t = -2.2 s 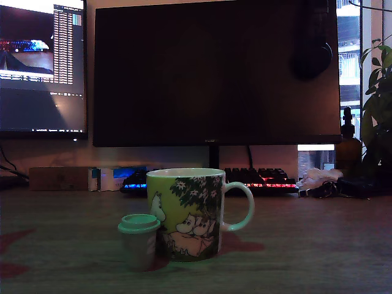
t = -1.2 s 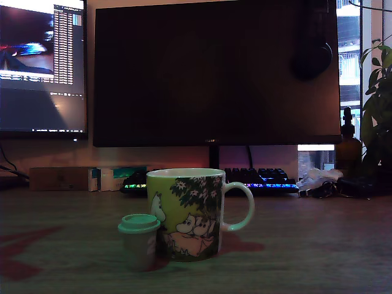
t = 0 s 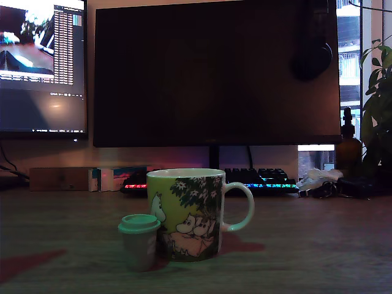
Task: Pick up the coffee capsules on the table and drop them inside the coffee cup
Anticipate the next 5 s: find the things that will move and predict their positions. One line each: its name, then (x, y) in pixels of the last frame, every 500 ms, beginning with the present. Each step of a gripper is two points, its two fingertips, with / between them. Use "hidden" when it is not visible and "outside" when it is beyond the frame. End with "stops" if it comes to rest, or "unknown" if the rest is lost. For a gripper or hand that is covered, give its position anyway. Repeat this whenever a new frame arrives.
gripper: outside outside outside outside/(0, 167) (1, 157)/(17, 150) (8, 155)/(24, 153) (36, 185)/(53, 190) (71, 242)/(84, 258) (108, 250)/(123, 267) (133, 243)/(150, 257) (131, 246)/(147, 259)

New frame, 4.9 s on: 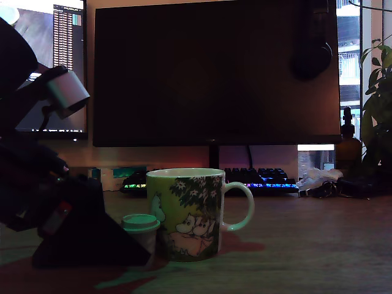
small cup-shaped coffee capsule: (139, 243) (145, 238) (143, 239) (136, 217) (135, 160) (154, 118) (184, 128) (183, 148) (181, 152) hidden hidden
gripper: (129, 248)/(146, 262) (141, 240)/(150, 247) (140, 244)/(149, 250) (127, 237)/(136, 242) (128, 166)/(137, 166) (151, 104)/(162, 100) (187, 128)/(199, 125) (180, 158)/(192, 155) (179, 158)/(191, 155) (169, 169)/(189, 165) (177, 150)/(187, 145)

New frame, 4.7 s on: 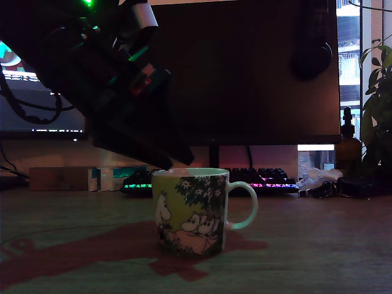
small cup-shaped coffee capsule: hidden hidden (107, 167) (45, 212) stops
gripper: (171, 169)/(192, 163) (176, 115)/(179, 114) (118, 96)/(119, 96) (106, 77)/(107, 77) (88, 54)/(88, 54) (15, 84)/(16, 84) outside outside outside outside outside/(15, 143)

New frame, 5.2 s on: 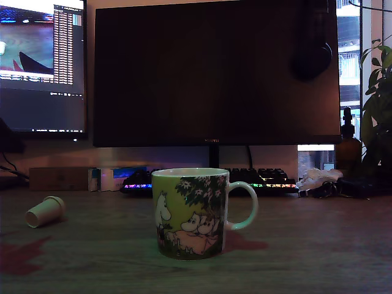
small cup-shaped coffee capsule: (45, 212) (43, 212) (44, 212) (44, 212) (44, 212) (44, 212) (44, 212) (45, 212) (47, 212) (50, 211) (56, 176)
gripper: outside/(19, 148) outside/(8, 178) outside/(21, 191) outside/(24, 206) (12, 221)/(39, 223) (26, 223)/(52, 225) (33, 218)/(59, 220) (39, 219)/(62, 221) (48, 221)/(62, 222) (50, 221)/(61, 221) (68, 188)/(78, 185)

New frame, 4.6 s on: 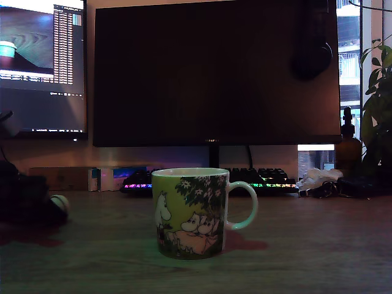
small cup-shaped coffee capsule: (50, 211) (57, 167) (64, 124) (88, 124) (114, 117) (141, 105) (161, 105) (174, 109) (180, 114) (188, 128) (187, 144)
gripper: (52, 220)/(63, 221) (69, 176)/(79, 173) (71, 136)/(80, 130) (102, 128)/(110, 122) (124, 126)/(133, 119) (146, 119)/(155, 113) (160, 111)/(170, 104) (182, 125)/(192, 119) (182, 129)/(193, 124) (193, 135)/(204, 129) (193, 161)/(204, 157)

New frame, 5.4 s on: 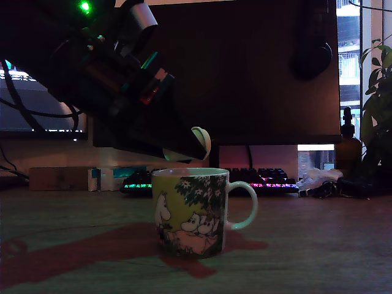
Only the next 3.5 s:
small cup-shaped coffee capsule: (187, 145) (190, 157) hidden hidden hidden hidden hidden hidden
gripper: (193, 161)/(205, 157) (187, 162)/(211, 155) (186, 153)/(208, 144) (186, 147)/(189, 146) (158, 117)/(158, 117) (75, 90)/(75, 90) (9, 58)/(9, 58) outside

